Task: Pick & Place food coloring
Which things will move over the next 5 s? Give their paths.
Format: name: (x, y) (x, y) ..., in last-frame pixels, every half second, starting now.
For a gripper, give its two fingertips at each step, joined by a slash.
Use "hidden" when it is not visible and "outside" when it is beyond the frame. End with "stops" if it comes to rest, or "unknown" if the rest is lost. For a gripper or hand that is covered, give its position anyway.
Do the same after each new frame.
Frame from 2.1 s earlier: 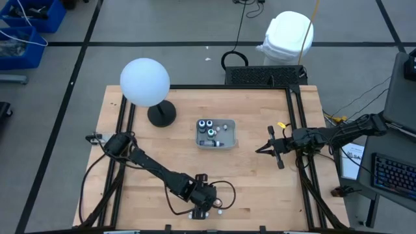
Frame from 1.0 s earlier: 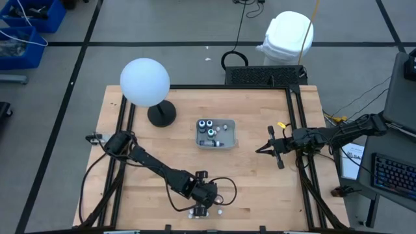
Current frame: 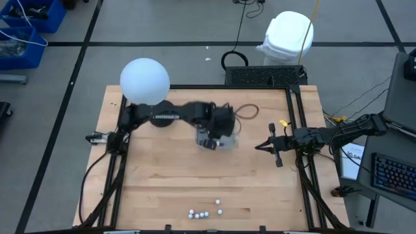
robot's left gripper: (223, 133)/(222, 135) (225, 130)/(224, 133) (224, 134)/(223, 137) (226, 133)/(224, 136) (226, 132)/(225, 135) (230, 130)/(228, 133) (227, 133)/(225, 135) (227, 133)/(225, 136) (228, 127)/(225, 132) (203, 124)/(203, 125) (197, 131)/(197, 132)
robot's right gripper: (255, 147)/(255, 147) (255, 131)/(255, 131) (257, 129)/(257, 129) (256, 130)/(256, 130) (256, 130)/(256, 130) (256, 130)/(256, 130) (256, 130)/(256, 130) (256, 130)/(256, 130) (256, 130)/(256, 130) (254, 132)/(254, 132) (232, 136)/(232, 136)

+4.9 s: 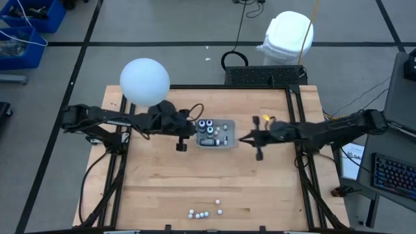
robot's left gripper: (198, 131)/(197, 132) (196, 130)/(196, 131) (197, 130)/(197, 131) (198, 130)/(198, 131) (198, 130)/(198, 131) (198, 130)/(198, 131) (203, 134)/(203, 135) (205, 151)/(205, 152) (202, 159)/(202, 160) (202, 157)/(202, 158) (202, 154)/(202, 155)
robot's right gripper: (238, 139)/(238, 139) (218, 138)/(218, 136) (215, 145)/(214, 138) (213, 143)/(213, 136) (213, 143)/(213, 136) (213, 140)/(213, 133) (224, 148)/(223, 140) (221, 195)/(219, 186) (222, 209)/(218, 202) (221, 214)/(217, 207) (220, 219)/(216, 211)

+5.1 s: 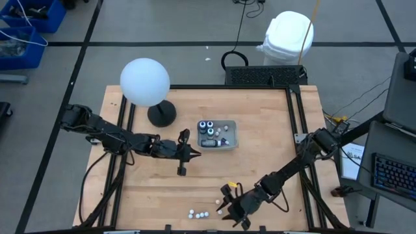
red food coloring bottle: (220, 212) (220, 212) (219, 212) (219, 211) (218, 212) (219, 206) (223, 161) (223, 131) stops
robot's left gripper: (202, 154)/(202, 155) (201, 155)/(201, 156) (201, 155)/(200, 156) (200, 155)/(200, 156) (200, 155)/(200, 156) (200, 155)/(200, 156) (200, 155)/(200, 156) (199, 155)/(199, 156) (199, 151)/(199, 152) (199, 143)/(199, 144) (199, 142)/(199, 143)
robot's right gripper: (221, 220)/(217, 212) (219, 218)/(216, 210) (219, 215)/(216, 207) (219, 216)/(216, 208) (219, 215)/(217, 211) (217, 213)/(216, 211) (226, 153)/(226, 151) (223, 128)/(224, 127) (221, 132)/(221, 130) (223, 130)/(224, 128) (223, 130)/(223, 127)

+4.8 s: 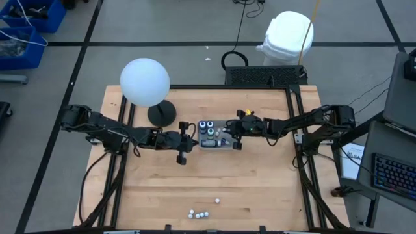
robot's left gripper: (199, 142)/(199, 143) (199, 142)/(199, 143) (200, 142)/(200, 143) (200, 142)/(200, 143) (197, 150)/(197, 151) stops
robot's right gripper: (223, 130)/(223, 128) (223, 131)/(223, 126) (220, 138)/(220, 134) (220, 190)/(219, 185) (216, 199)/(213, 192) (216, 200)/(213, 193) (220, 205)/(216, 198) (218, 204)/(215, 197) (219, 206)/(216, 198) stops

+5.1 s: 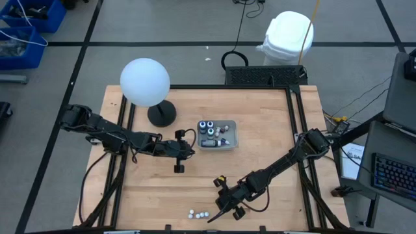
robot's left gripper: (196, 152)/(196, 153) (196, 152)/(196, 153) (196, 152)/(196, 153) (196, 150)/(195, 151) (196, 143)/(196, 144) (196, 143)/(196, 144) (196, 143)/(196, 144) (196, 143)/(196, 144) (198, 142)/(198, 143) (199, 157)/(199, 158) (191, 193)/(191, 193)
robot's right gripper: (219, 203)/(218, 201) (217, 176)/(216, 174) (221, 127)/(221, 126) (223, 128)/(223, 126) (223, 133)/(223, 131) (223, 133)/(223, 131) (223, 133)/(223, 129) (223, 131)/(223, 126) (240, 152)/(240, 152) (252, 156)/(252, 156) (256, 155)/(256, 155)

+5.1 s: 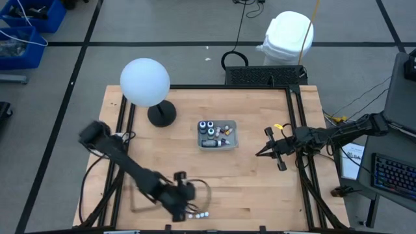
white-capped food coloring bottle: (207, 214) hidden hidden hidden hidden hidden hidden hidden hidden hidden (225, 182)
robot's left gripper: (193, 198)/(193, 199) (211, 209)/(211, 213) (209, 210)/(208, 221) (209, 210)/(208, 222) (209, 211)/(208, 221) (209, 213)/(208, 218) (209, 214)/(209, 215) (209, 214)/(209, 214) (216, 205)/(216, 205) (224, 169)/(224, 169) (218, 176)/(217, 181)

